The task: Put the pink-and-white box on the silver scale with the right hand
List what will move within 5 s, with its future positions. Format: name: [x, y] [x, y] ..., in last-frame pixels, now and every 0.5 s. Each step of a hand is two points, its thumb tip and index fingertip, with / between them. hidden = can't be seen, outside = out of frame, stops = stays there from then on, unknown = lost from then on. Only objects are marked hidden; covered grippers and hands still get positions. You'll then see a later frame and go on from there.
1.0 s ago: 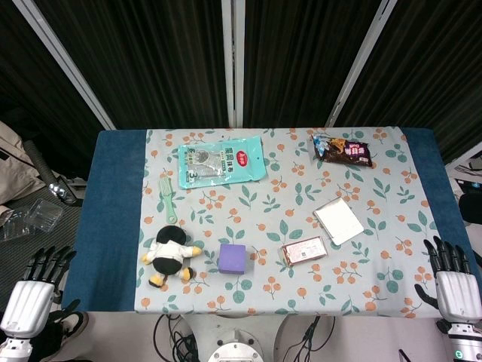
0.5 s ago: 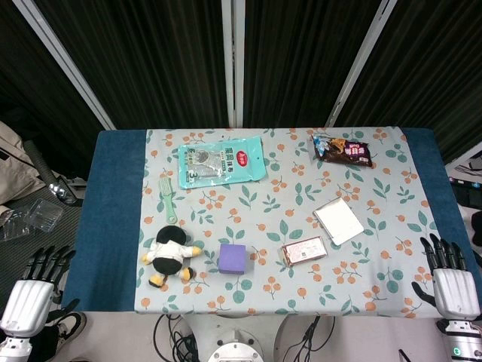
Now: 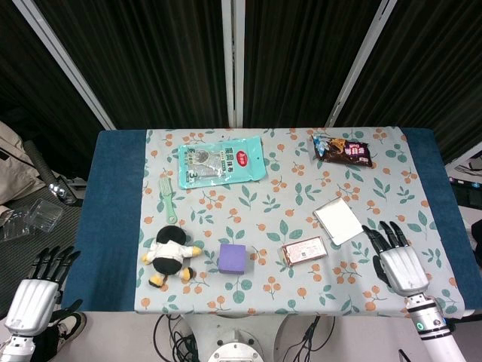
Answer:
pink-and-white box: [304, 251] [304, 251] [304, 251] [304, 251] [304, 251] [304, 251] [301, 249] [308, 240] [335, 215] stops
left robot hand: [81, 300]/[79, 252] [80, 301]/[77, 253] [78, 302]/[74, 253] [78, 302]/[74, 253] [77, 302]/[73, 254] [75, 302]/[71, 254] [72, 302]/[68, 254] [72, 302]/[67, 255] [73, 302]/[69, 255] stops
right robot hand: [375, 256]/[363, 225] [351, 252]/[335, 225] [343, 253]/[328, 228] [342, 253]/[327, 228] [333, 255]/[318, 225] [314, 262]/[294, 227] [304, 261]/[289, 236] [307, 251]/[295, 229] [334, 227]/[325, 203] [341, 228]/[331, 192] [364, 244]/[357, 200]

